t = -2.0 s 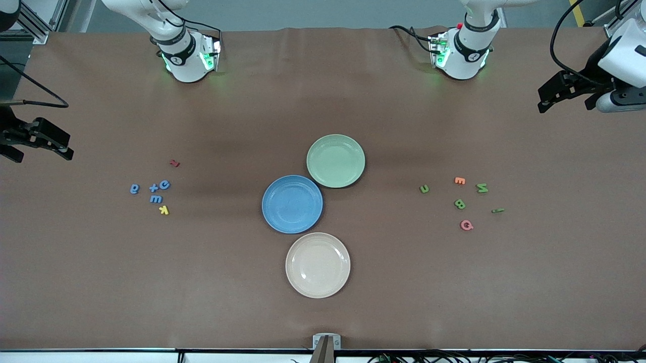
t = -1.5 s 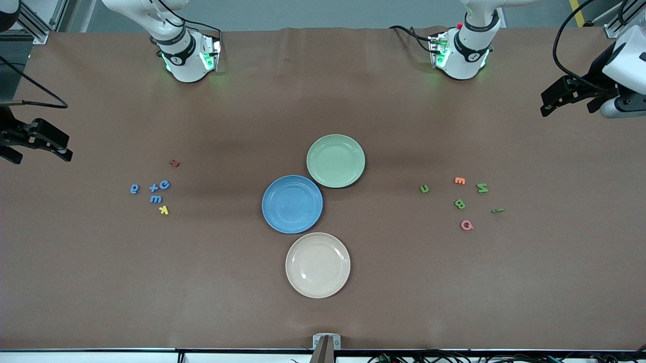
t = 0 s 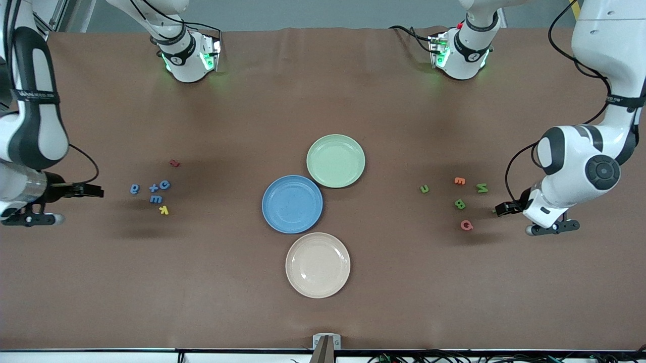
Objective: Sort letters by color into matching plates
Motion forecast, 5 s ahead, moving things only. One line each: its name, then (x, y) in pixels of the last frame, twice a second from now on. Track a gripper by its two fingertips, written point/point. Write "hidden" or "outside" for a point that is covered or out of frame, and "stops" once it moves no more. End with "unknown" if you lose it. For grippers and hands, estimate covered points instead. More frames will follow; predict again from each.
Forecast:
robot's left gripper: (499, 214)/(523, 211) (494, 213)/(513, 210) (489, 214)/(507, 212) (489, 213)/(505, 211) (492, 213)/(502, 212) (496, 215)/(506, 214) (480, 205)/(491, 204) (430, 194)/(440, 192) (385, 176)/(394, 172) (353, 169)/(360, 162) (343, 166)/(354, 155)
robot's right gripper: (74, 195)/(103, 194) (105, 194)/(131, 193) (114, 191)/(135, 191) (122, 190)/(138, 190) (125, 189)/(139, 189) (129, 189)/(138, 189) (130, 190)/(137, 190) (118, 191)/(125, 191) (183, 190)/(190, 192) (255, 193)/(261, 196) (283, 196)/(290, 199)

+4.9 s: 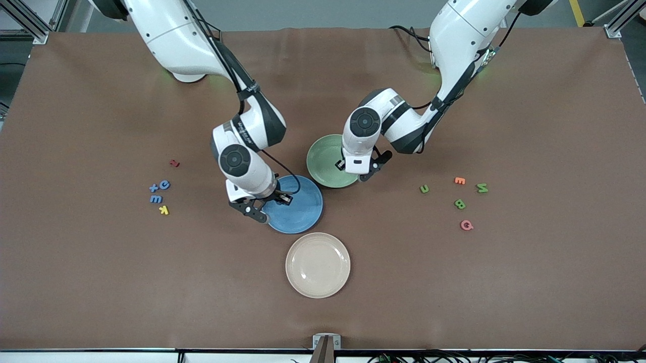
green letter u: (424, 189) (424, 189) (424, 189) hidden hidden hidden hidden hidden hidden hidden (332, 154)
robot's left gripper: (346, 165)/(354, 157) (356, 181)/(374, 162) (420, 199)/(439, 181) (420, 194)/(434, 183) (418, 194)/(431, 184) (420, 192)/(426, 188) (405, 194)/(410, 190) (373, 183)/(379, 179) (343, 159)/(349, 154) (330, 152)/(336, 147) (339, 171)/(358, 154)
robot's right gripper: (277, 197)/(284, 200) (295, 187)/(301, 190) (282, 185)/(301, 194) (198, 184)/(226, 193) (133, 191)/(161, 193) (132, 193)/(157, 193) (141, 189)/(163, 192) (148, 184)/(168, 189) (150, 186)/(169, 191) (154, 182)/(172, 188) (158, 182)/(173, 187)

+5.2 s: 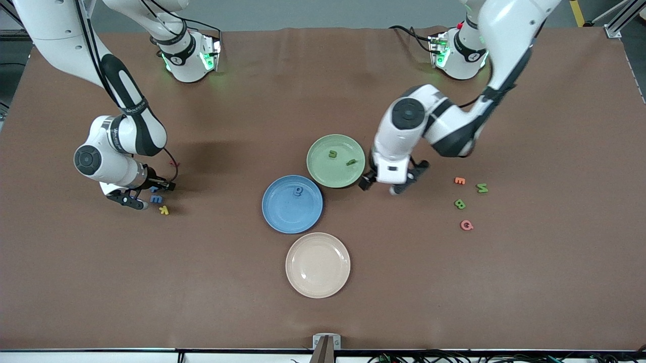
robot's left gripper: (365, 187)/(385, 169) (431, 212)/(451, 196) (466, 218)/(485, 203) (459, 214)/(475, 201) (456, 208)/(470, 197) (459, 206)/(465, 201) (441, 202)/(448, 198) (392, 183)/(398, 178) (353, 162)/(359, 157) (338, 163)/(344, 158) (334, 175)/(348, 159)
robot's right gripper: (159, 182)/(172, 187) (161, 184)/(170, 187) (169, 187)/(177, 190) (190, 186)/(200, 191) (257, 193)/(265, 199) (282, 203)/(290, 210) (298, 202)/(306, 208) (298, 202)/(309, 210) (272, 191)/(295, 205) (170, 190)/(199, 194) (103, 194)/(131, 187)

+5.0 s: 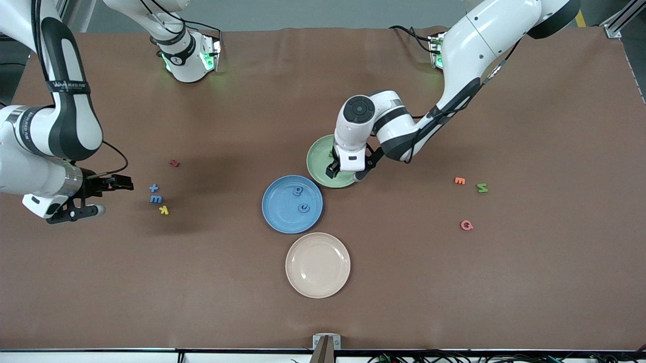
robot's left gripper: (334, 175)/(348, 159) (384, 200)/(400, 180) (442, 199)/(461, 183) (467, 194)/(488, 183) (475, 193)/(496, 186) (474, 193)/(493, 187) (479, 192)/(488, 190) (469, 197)/(478, 196) (422, 187)/(432, 185) (363, 168)/(372, 164) (344, 153)/(352, 149)
robot's right gripper: (103, 194)/(131, 187) (120, 192)/(147, 185) (127, 191)/(151, 186) (135, 190)/(156, 188) (143, 190)/(162, 188) (148, 190)/(160, 189) (150, 190)/(158, 189) (147, 188)/(156, 188) (182, 189)/(192, 191) (256, 190)/(265, 194) (279, 197)/(287, 201)

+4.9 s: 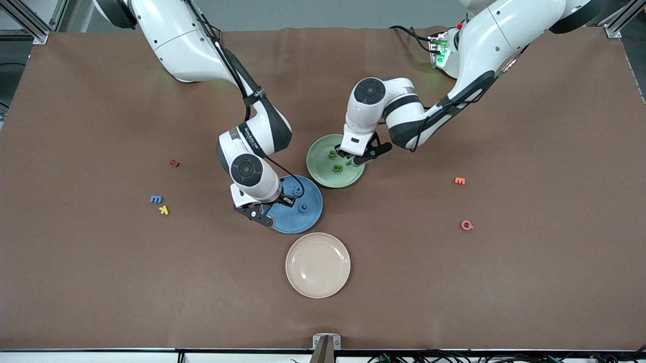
robot's left gripper: (347, 156)/(355, 152) (339, 150)/(350, 145) (339, 170)/(361, 157) (382, 206)/(407, 194) (416, 230)/(445, 219) (450, 225)/(482, 215) (508, 183)/(549, 175) (547, 139)/(591, 134) (537, 118)/(581, 114) (531, 111)/(573, 108) (527, 112)/(569, 110)
robot's right gripper: (276, 197)/(285, 201) (280, 197)/(288, 201) (263, 190)/(286, 201) (189, 192)/(218, 198) (131, 199)/(159, 197) (121, 200)/(145, 199) (135, 199)/(157, 199) (142, 199)/(163, 200) (146, 198)/(163, 199) (151, 199)/(161, 199) (151, 198)/(162, 198)

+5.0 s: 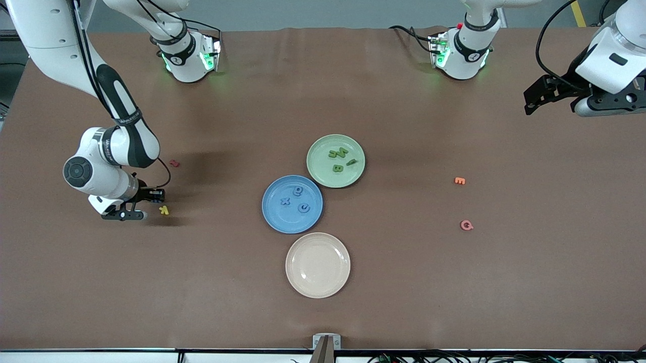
blue letter m: (158, 199) hidden hidden hidden hidden hidden (292, 215) stops
robot's right gripper: (151, 198)/(162, 198) (174, 193)/(185, 195) (242, 189)/(253, 194) (282, 202)/(291, 208) (285, 206)/(294, 212) (284, 207)/(295, 214) (276, 198)/(299, 213) (244, 167)/(272, 183) (145, 132)/(181, 141) (57, 142)/(95, 143) (24, 149)/(65, 151)

